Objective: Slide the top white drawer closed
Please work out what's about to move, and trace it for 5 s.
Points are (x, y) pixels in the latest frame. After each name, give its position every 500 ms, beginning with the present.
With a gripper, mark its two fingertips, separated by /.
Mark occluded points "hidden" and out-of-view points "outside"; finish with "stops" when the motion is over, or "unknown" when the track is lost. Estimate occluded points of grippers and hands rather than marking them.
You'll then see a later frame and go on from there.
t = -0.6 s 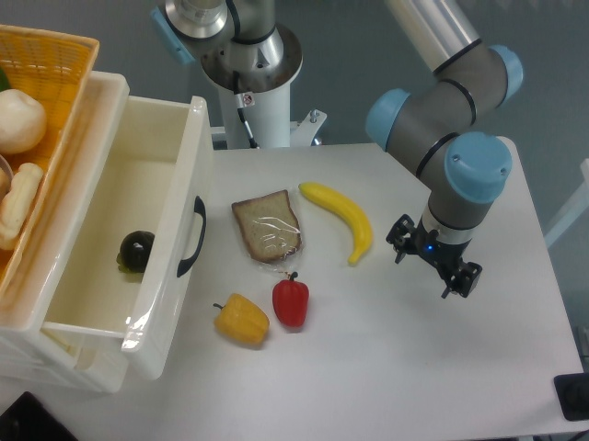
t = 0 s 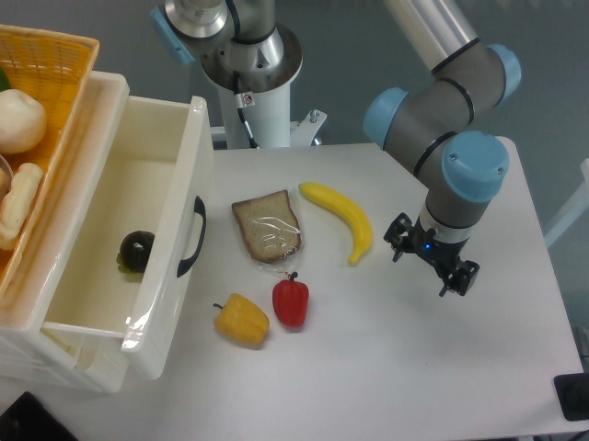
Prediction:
white drawer with black handle: (136, 230) (136, 230) (136, 230) (136, 230) (136, 230) (136, 230) (136, 230) (129, 229) (109, 226) (90, 224) (76, 223)
dark round mangosteen: (137, 252) (137, 252) (137, 252) (137, 252) (137, 252) (137, 252) (137, 252) (130, 251) (108, 247) (88, 244) hidden
gripper: (441, 288)/(399, 257) (434, 286)/(393, 255) (408, 277)/(363, 249) (353, 273)/(325, 261) (284, 260)/(281, 259) (236, 251)/(236, 251) (213, 242)/(213, 242) (202, 239)/(202, 239) (177, 233)/(177, 233) (158, 231)/(158, 231) (141, 228)/(141, 228)

